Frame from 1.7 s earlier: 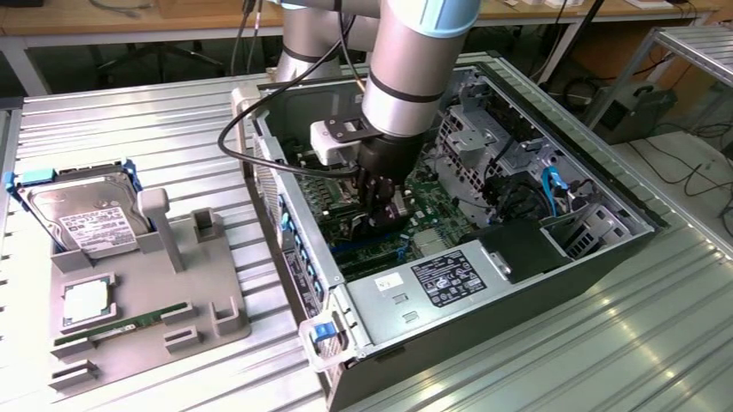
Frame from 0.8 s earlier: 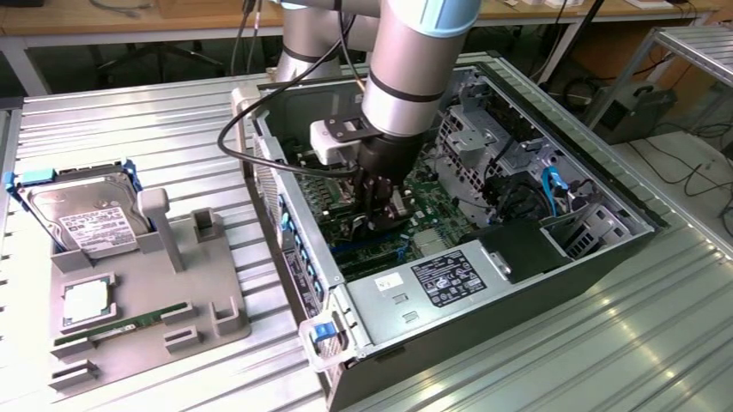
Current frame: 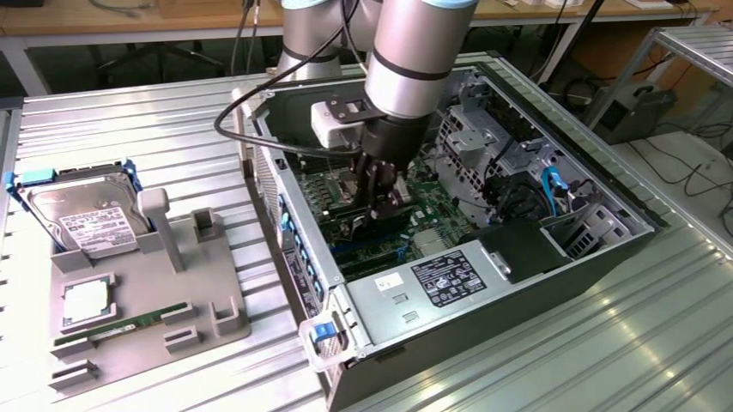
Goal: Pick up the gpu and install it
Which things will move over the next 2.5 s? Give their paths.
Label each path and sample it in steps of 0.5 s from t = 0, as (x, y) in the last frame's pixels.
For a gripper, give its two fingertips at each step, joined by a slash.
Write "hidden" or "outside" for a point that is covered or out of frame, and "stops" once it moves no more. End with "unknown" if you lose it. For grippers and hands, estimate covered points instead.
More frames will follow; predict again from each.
gripper: (362, 206)/(371, 223) (364, 203)/(370, 212) (363, 207)/(363, 207) (360, 213)/(360, 213) stops

